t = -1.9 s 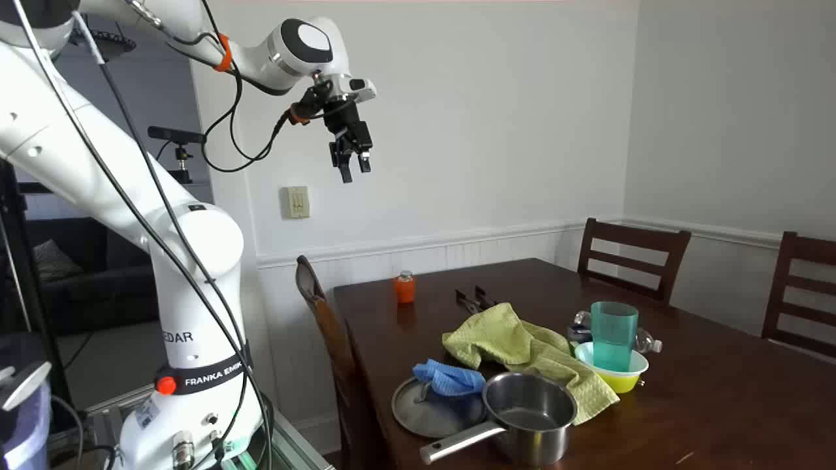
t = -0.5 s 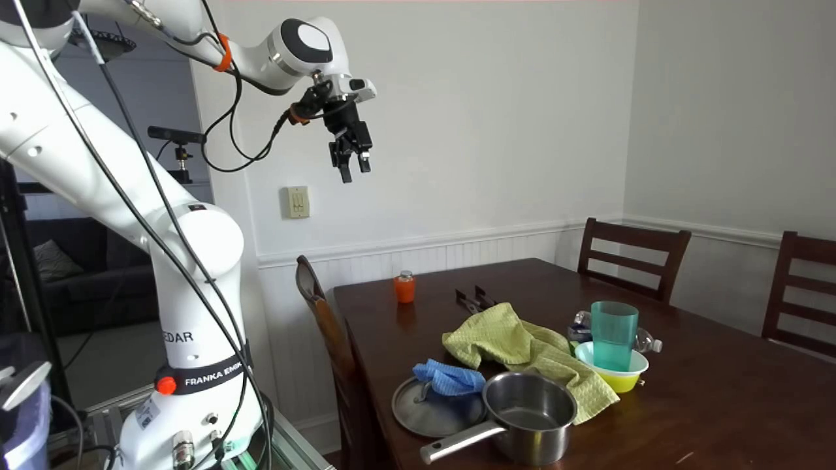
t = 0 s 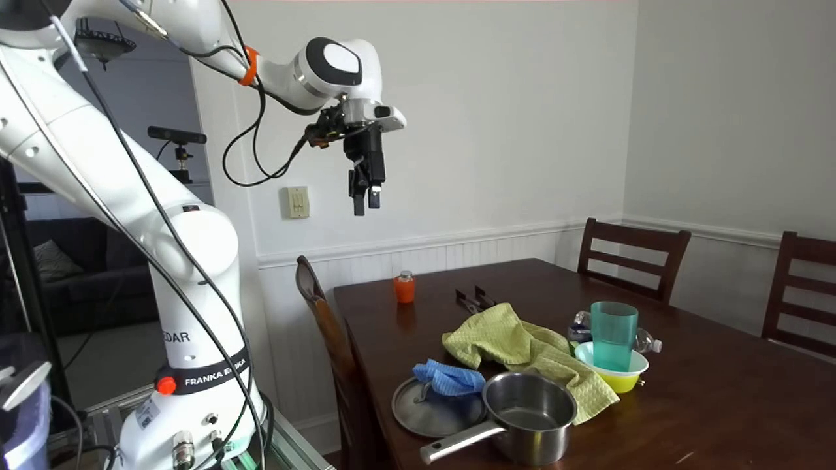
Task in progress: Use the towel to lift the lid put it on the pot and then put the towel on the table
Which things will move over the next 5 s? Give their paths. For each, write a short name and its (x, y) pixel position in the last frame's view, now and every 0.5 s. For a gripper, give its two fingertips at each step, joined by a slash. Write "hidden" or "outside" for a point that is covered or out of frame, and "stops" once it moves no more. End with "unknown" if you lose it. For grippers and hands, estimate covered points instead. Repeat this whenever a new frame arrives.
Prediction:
gripper: (376, 206)/(362, 214) (375, 262)/(370, 259) (370, 277)/(367, 271) (370, 277)/(367, 271) (398, 277)/(390, 270) (429, 304)/(417, 292) (436, 345)/(423, 328) (436, 350)/(423, 332) (442, 365)/(429, 346) (440, 381)/(430, 359) (438, 383)/(430, 359)

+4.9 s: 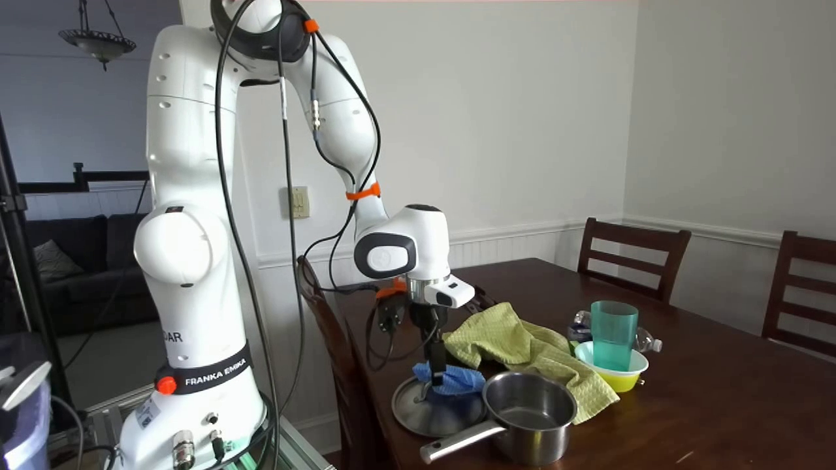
blue towel: (449, 379) (451, 379) (453, 379) (459, 381) (462, 366) (464, 350) (464, 337) (484, 336) (503, 343) (505, 347) (527, 350)
steel pot lid: (439, 406) (439, 406) (439, 406) (440, 405) (442, 388) (444, 371) (446, 358) (466, 359) (484, 370) (486, 375) (507, 380)
gripper: (438, 383)/(431, 359) (438, 390)/(431, 366) (441, 401)/(435, 380) (446, 395)/(444, 387) (443, 389)/(442, 386) (450, 366)/(448, 363) (449, 348)/(447, 346) (464, 347)/(462, 344) (485, 360)/(483, 356) (486, 362)/(484, 359) (506, 365)/(504, 361)

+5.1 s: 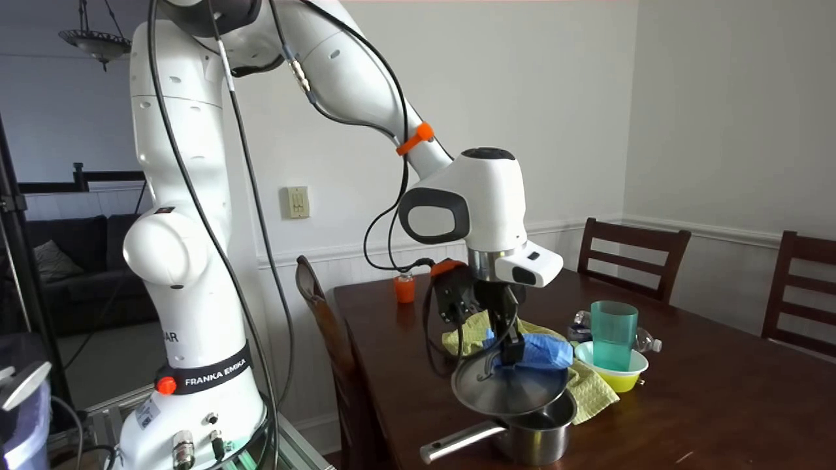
blue towel: (530, 350) (552, 373) (562, 381) (559, 378) (561, 379) (563, 381) (564, 381) (563, 379) (561, 378) stops
steel pot lid: (509, 381) (528, 398) (536, 404) stops
gripper: (509, 366)/(507, 362) (531, 386)/(529, 381) (537, 392)/(535, 388) (534, 389)/(532, 384) (538, 394)/(530, 374) (543, 397)/(526, 361) (556, 376)/(533, 345) (556, 362)/(532, 334) (542, 363)/(529, 346) (535, 358)/(534, 357) (536, 356)/(536, 355)

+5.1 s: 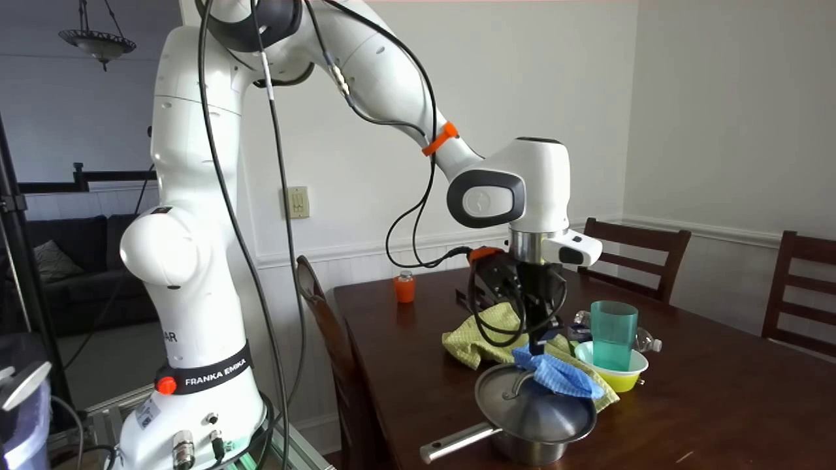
blue towel: (558, 372) (558, 372) (558, 372) (559, 374) (559, 375) (562, 376) (541, 359) (519, 342) (498, 324) (465, 330) (449, 329)
gripper: (538, 354)/(537, 353) (551, 350)/(548, 347) (571, 367)/(554, 348) (567, 381)/(547, 354) (559, 379)/(552, 368) (556, 374)/(556, 373) (563, 356)/(563, 355) (546, 309)/(545, 309) (502, 287)/(502, 286) (460, 290)/(460, 290) (441, 295)/(440, 295)

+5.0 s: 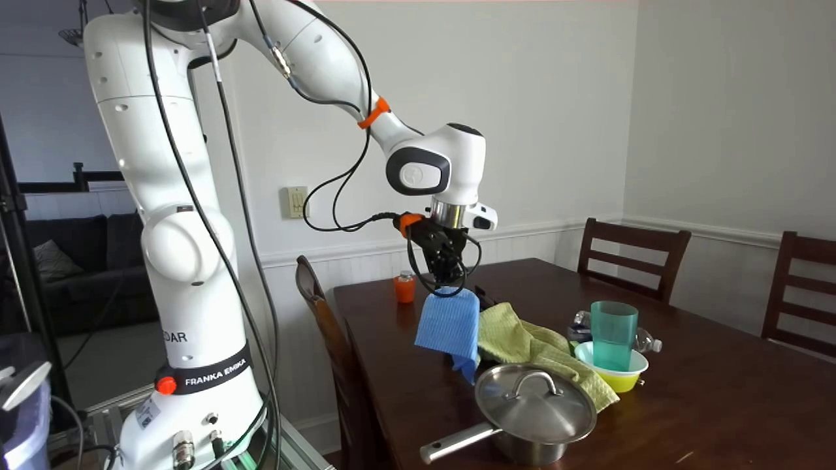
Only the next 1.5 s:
blue towel: (449, 329) (443, 386) (426, 401) (426, 401)
gripper: (441, 295)/(440, 295) (441, 302)/(431, 294) (473, 309)/(448, 291) (516, 323)/(484, 303)

